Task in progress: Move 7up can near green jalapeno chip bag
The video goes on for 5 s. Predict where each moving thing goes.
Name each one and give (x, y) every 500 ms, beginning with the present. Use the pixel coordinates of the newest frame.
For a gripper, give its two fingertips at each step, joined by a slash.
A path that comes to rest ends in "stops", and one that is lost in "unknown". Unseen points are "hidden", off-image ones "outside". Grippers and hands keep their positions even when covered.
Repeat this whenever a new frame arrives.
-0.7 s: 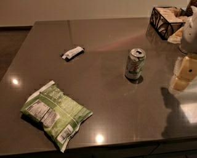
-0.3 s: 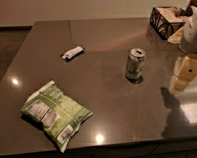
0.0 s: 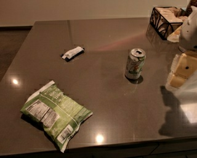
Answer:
7up can: (135, 64) (135, 64) (135, 64) (135, 64) (135, 64) (135, 64) (135, 64) (134, 65) (127, 65) (116, 67) (102, 72)
robot gripper: (170, 89)/(168, 39) (156, 79)/(164, 38) (143, 74)/(157, 39) (131, 73)/(149, 41) (125, 73)/(143, 44) (124, 73)/(142, 45) (125, 70)/(139, 48) (127, 66)/(136, 53) (122, 65)/(129, 55) (110, 67)/(117, 56) (96, 73)/(104, 61)

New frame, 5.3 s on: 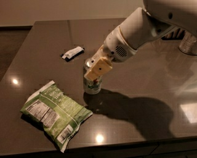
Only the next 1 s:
7up can: (93, 76) (87, 79) (85, 81)
robot gripper: (87, 78)/(95, 65) (82, 82)/(89, 69) (80, 84)/(87, 71)

